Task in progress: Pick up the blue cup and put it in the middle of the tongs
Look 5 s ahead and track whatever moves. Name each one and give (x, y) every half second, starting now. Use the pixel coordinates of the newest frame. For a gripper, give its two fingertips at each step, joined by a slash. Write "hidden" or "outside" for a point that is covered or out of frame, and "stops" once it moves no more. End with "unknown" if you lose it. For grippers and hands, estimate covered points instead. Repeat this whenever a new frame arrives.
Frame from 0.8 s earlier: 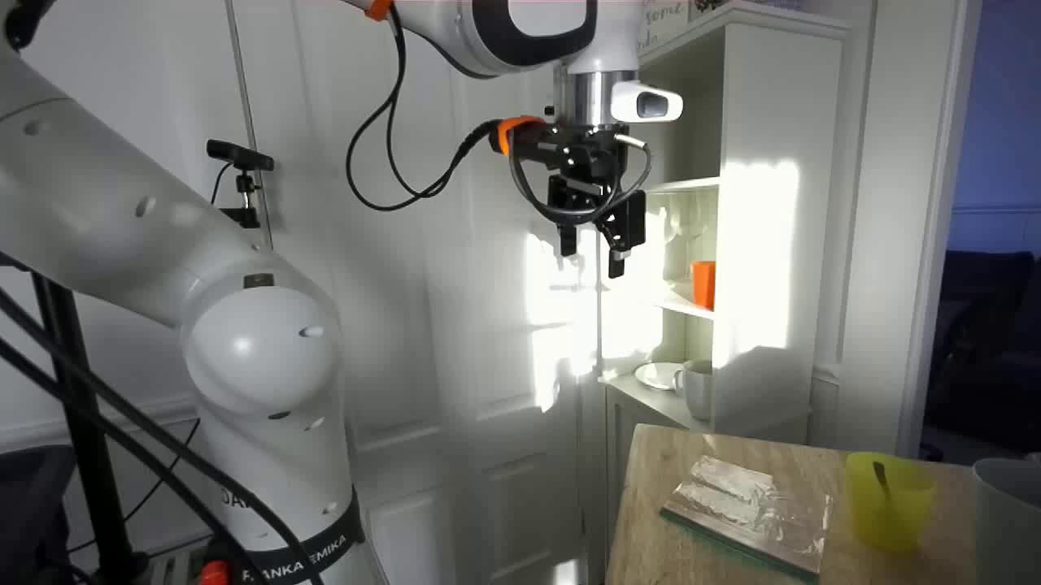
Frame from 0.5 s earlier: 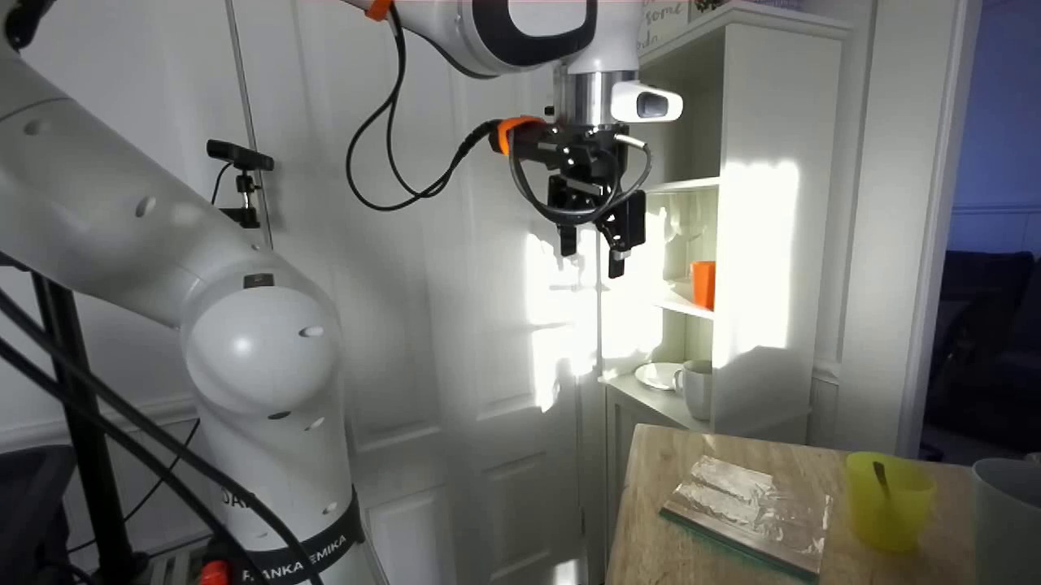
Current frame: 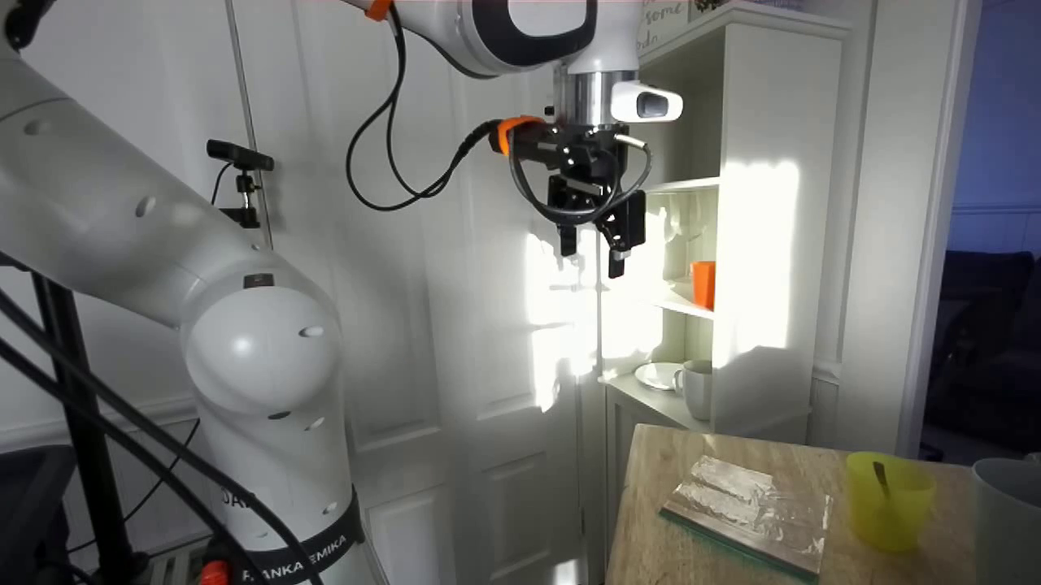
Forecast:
gripper: (613, 277)/(571, 256) (625, 276)/(583, 255) (763, 269)/(715, 248) (925, 321)/(864, 289) (1028, 409)/(957, 365) outside outside outside/(1033, 483) outside/(1027, 495) outside outside

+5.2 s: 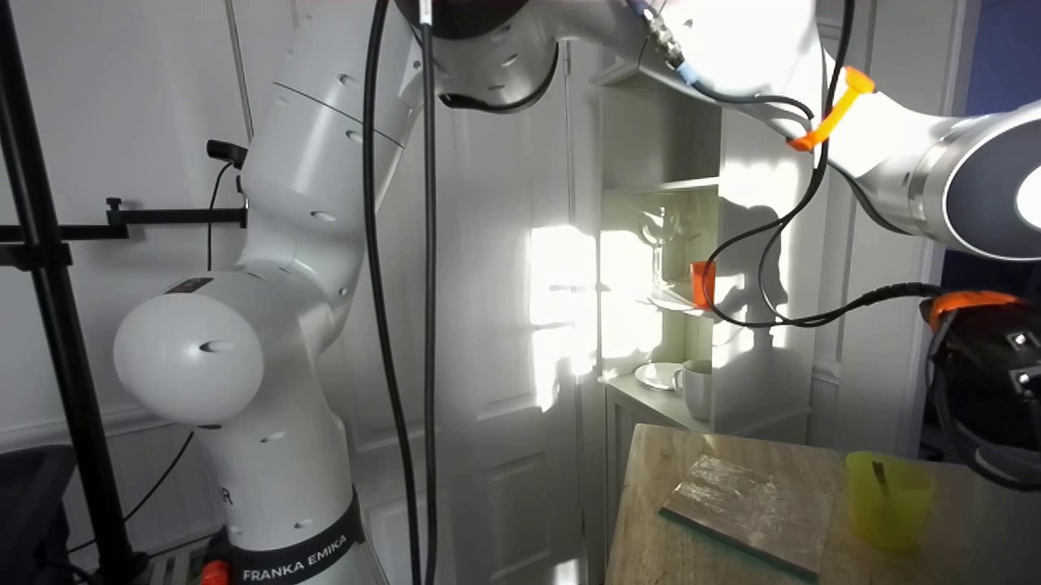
pale blue cup: (1020, 509) (1009, 527) (999, 545) (993, 559) (1006, 562) (1019, 564) (1031, 568) (1038, 574) hidden hidden hidden

